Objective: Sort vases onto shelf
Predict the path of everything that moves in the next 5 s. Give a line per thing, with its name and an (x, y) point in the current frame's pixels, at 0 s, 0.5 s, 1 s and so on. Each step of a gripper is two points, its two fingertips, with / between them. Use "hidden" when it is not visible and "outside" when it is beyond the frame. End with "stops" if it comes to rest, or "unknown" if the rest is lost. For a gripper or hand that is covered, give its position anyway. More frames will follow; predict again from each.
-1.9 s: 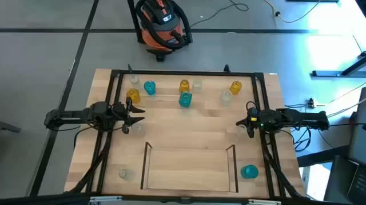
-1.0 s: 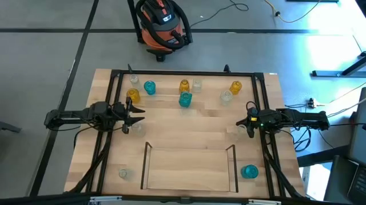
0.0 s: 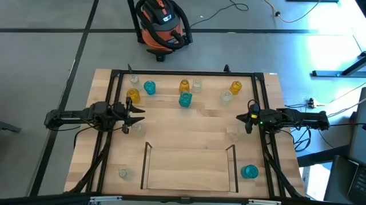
robot's left gripper: (145, 112)/(145, 118) (145, 112)/(145, 118) (142, 106)/(141, 109) (125, 81)/(122, 81) (124, 80)/(122, 80) (123, 79)/(121, 79) (116, 76)/(113, 77) (102, 51)/(101, 56) (140, 53)/(142, 59) (140, 51)/(143, 56) (144, 54)/(147, 59)
robot's right gripper: (237, 117)/(237, 117) (237, 117)/(237, 117) (234, 111)/(234, 111) (256, 83)/(256, 83) (273, 73)/(273, 73) (273, 73)/(273, 73) (286, 67)/(286, 67) (286, 38)/(286, 38) (262, 36)/(262, 36) (250, 40)/(250, 40) (237, 47)/(240, 45)

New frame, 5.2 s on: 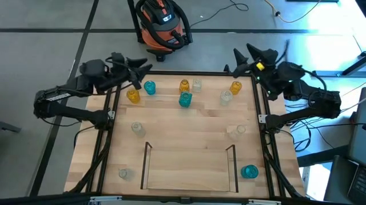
robot's left gripper: (148, 60)/(153, 66) (148, 71)/(154, 78) (146, 69)/(153, 76) (154, 78)/(160, 84) (155, 80)/(161, 86) (154, 81)/(161, 87) stops
robot's right gripper: (235, 49)/(246, 45) (234, 73)/(246, 68) (237, 83)/(246, 82) (237, 79)/(245, 79) (232, 84)/(239, 84) (232, 85)/(238, 84) (235, 85)/(235, 85) (233, 86)/(235, 85) (230, 81)/(238, 81) (229, 79)/(236, 79) (230, 81)/(234, 81)

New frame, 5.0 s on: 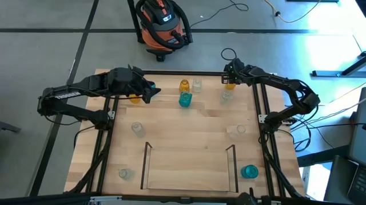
amber glass vase: (231, 84) (235, 88) (231, 88) (223, 94) (213, 127) (212, 146) (202, 147) (192, 149) (184, 152) (179, 159) (176, 160)
robot's left gripper: (155, 84)/(161, 89) (155, 82)/(161, 88) (154, 81)/(160, 87) (156, 82)/(162, 87) (157, 84)/(164, 90) (156, 86)/(163, 93) (157, 90)/(162, 98) stops
robot's right gripper: (230, 81)/(234, 81) (235, 83)/(238, 83) (236, 85)/(239, 84) (222, 88)/(225, 86) (212, 132)/(213, 129) (211, 147)/(211, 143) (192, 156)/(192, 152) (188, 158)/(188, 154) (182, 154)/(180, 150) (178, 160)/(176, 156) (177, 162)/(174, 157)

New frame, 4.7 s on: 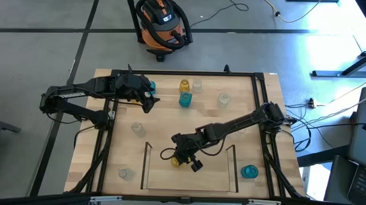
robot's right gripper: (178, 162)/(175, 159) (177, 162)/(174, 157) (177, 163)/(173, 156) (183, 145)/(180, 137) (211, 124)/(213, 116) (242, 122)/(246, 118) (244, 125)/(249, 121) (242, 132)/(247, 129) (238, 131)/(238, 131) (235, 123)/(236, 123) (235, 133)/(238, 127)

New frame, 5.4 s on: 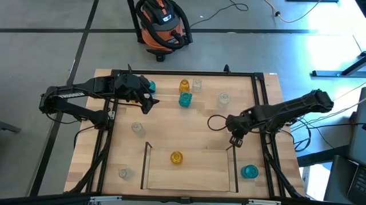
clear glass vase: (237, 132) (232, 125) hidden hidden hidden hidden hidden (220, 158) stops
robot's right gripper: (232, 135)/(233, 134) (226, 125)/(226, 124) (213, 137)/(213, 136) (220, 152)/(220, 152) (219, 157)/(219, 154) (218, 156)/(219, 152) (221, 155)/(222, 150) (220, 149)/(222, 144) (245, 163)/(246, 158) (250, 171)/(253, 162) (252, 175)/(254, 166)

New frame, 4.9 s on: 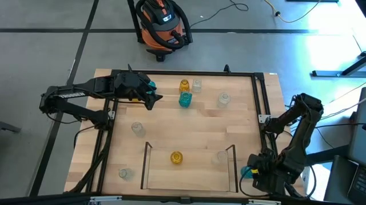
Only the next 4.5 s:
teal glass vase: (249, 171) (249, 171) (250, 171) (253, 170) (255, 162) (236, 163) (217, 163) (198, 163) (198, 169) (198, 177)
robot's right gripper: (252, 175)/(255, 165) (251, 175)/(253, 168) (252, 173)/(252, 170) (254, 171)/(255, 168) (258, 162)/(258, 159) (261, 164)/(261, 161) (233, 163)/(232, 159) (204, 162)/(204, 159) (197, 165)/(197, 162) (200, 178)/(199, 175)

